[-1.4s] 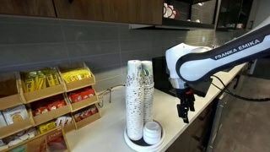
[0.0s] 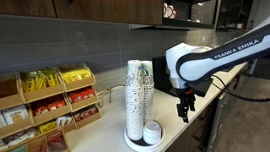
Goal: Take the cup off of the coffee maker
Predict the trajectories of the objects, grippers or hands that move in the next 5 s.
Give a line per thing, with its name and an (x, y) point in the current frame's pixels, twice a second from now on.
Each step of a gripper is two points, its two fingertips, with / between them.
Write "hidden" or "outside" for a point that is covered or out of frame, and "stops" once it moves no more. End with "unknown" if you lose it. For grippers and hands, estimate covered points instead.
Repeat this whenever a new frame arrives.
gripper: (193, 110)/(187, 121) (196, 103)/(188, 110) (197, 101)/(188, 107) (197, 101)/(188, 107) (194, 97)/(185, 101) (189, 94)/(181, 97) (188, 94)/(180, 96) (189, 90)/(181, 93) (187, 87)/(181, 90) (187, 86)/(181, 89) (185, 86)/(179, 88)

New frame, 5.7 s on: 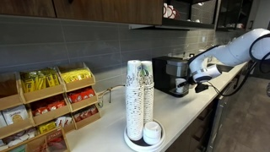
white patterned paper cup: (180, 85) (180, 85) (180, 85) (180, 85) (180, 85) (179, 84) (179, 84) (178, 86) (177, 89) (175, 92) (176, 95)
gripper: (184, 85)/(178, 87) (184, 85)/(177, 87) (183, 85)/(177, 86) (182, 85)/(176, 86) (181, 84)/(176, 86) (181, 84)/(176, 85) (181, 83)/(176, 84) (180, 85)/(175, 86) (178, 88)/(174, 89) (176, 91)/(172, 93) (177, 91)/(173, 93)

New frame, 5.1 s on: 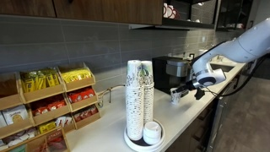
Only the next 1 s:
gripper: (178, 90)/(173, 93) (184, 82)/(180, 85) (194, 79)/(191, 83)

